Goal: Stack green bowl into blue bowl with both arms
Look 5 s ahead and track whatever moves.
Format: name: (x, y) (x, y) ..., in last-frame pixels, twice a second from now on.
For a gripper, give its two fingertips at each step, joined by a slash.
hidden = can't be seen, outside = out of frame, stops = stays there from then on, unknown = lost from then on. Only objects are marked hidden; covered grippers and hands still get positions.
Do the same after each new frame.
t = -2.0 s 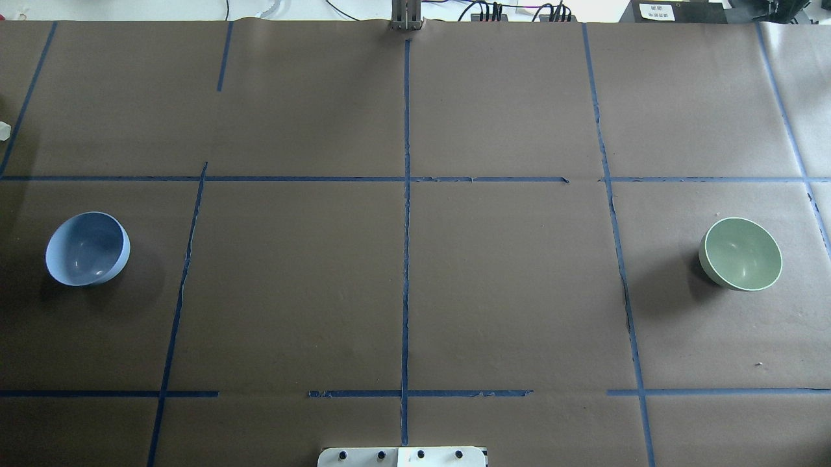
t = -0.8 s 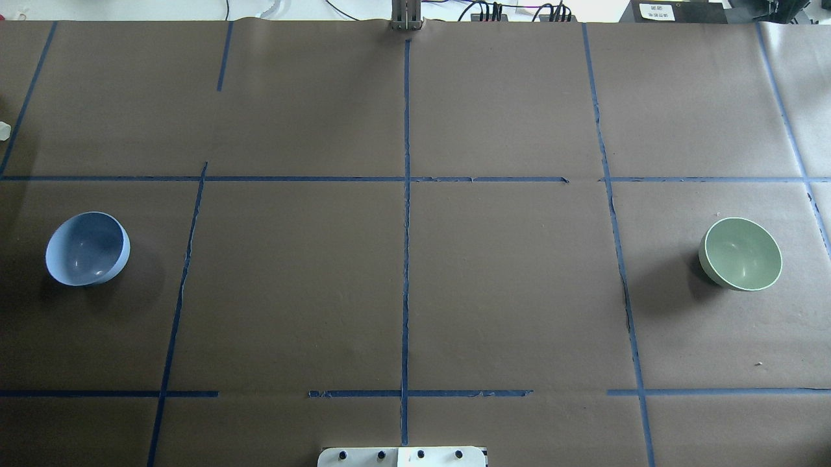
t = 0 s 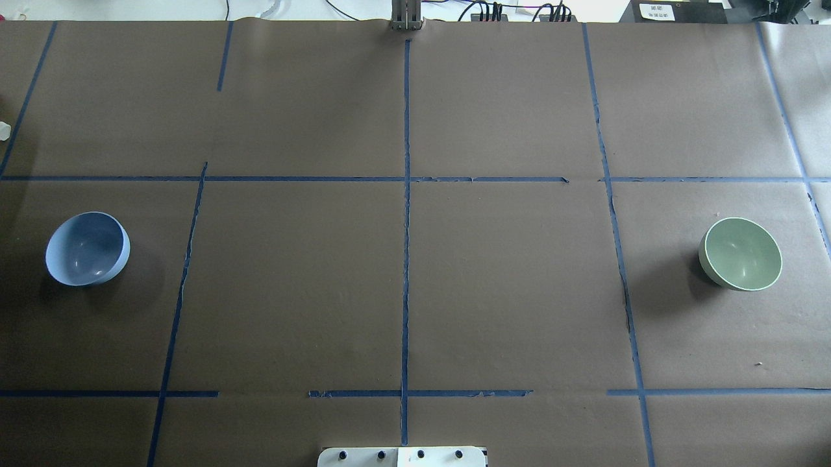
blue bowl: (88, 249) (88, 249) (88, 249) (90, 249) (96, 250) (173, 204) (288, 203) (376, 227) (407, 240) stops
robot's left gripper: outside outside (17, 251)/(63, 247) (41, 264)/(82, 261) (65, 263)/(71, 263) (132, 219)/(135, 218) (276, 216)/(278, 215) (362, 250)/(364, 249) (375, 255)/(377, 254) (363, 250)/(384, 244) (277, 227)/(330, 222)

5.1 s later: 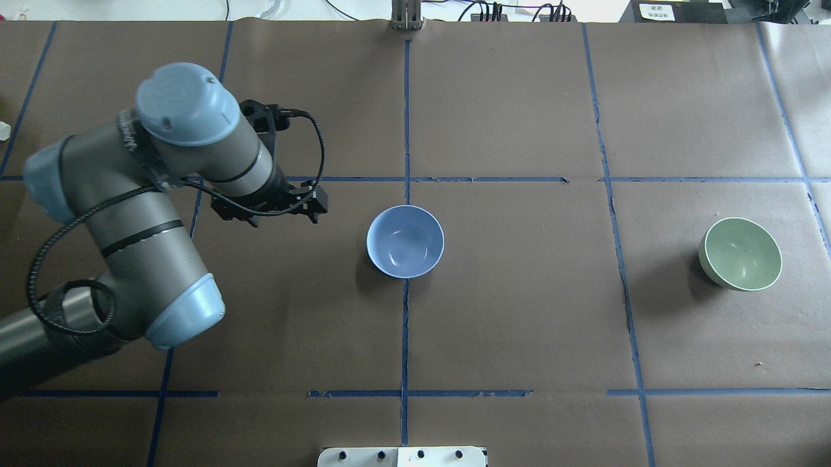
green bowl: (740, 254) (740, 254) (740, 254) (740, 254) (740, 254) (740, 257) (737, 257) (706, 204) (574, 175) (438, 190) (411, 213)
robot's left gripper: (261, 223)/(314, 219) (59, 183)/(113, 192) outside outside outside stops
robot's right gripper: outside outside outside (787, 210)/(829, 213) (760, 253)/(798, 256) (751, 266)/(778, 266) (754, 263)/(756, 263) (719, 213)/(721, 213) (588, 186)/(591, 186) (468, 202)/(471, 203) (433, 230)/(436, 231)

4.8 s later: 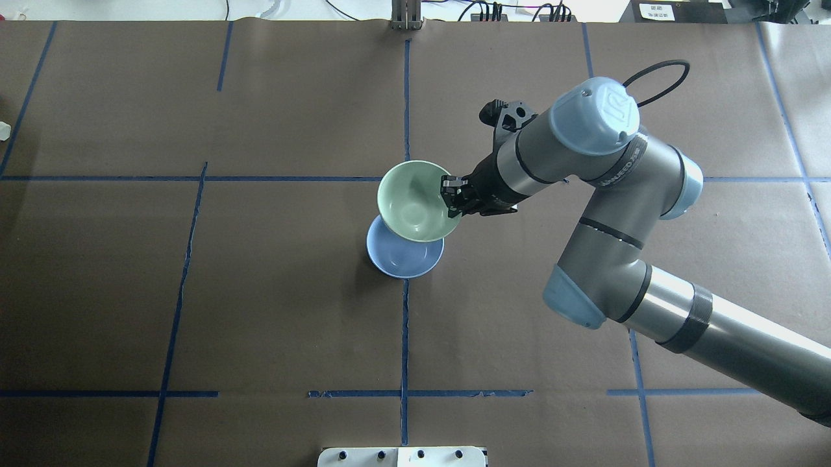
green bowl: (419, 201) (401, 226) (402, 231) (405, 236) stops
robot's right gripper: (442, 220)/(445, 220) (431, 241)/(434, 242) (435, 243)/(438, 243) (432, 241)/(440, 243) (417, 226)/(458, 236) (492, 176)/(542, 180) (682, 129)/(728, 122) outside outside stops

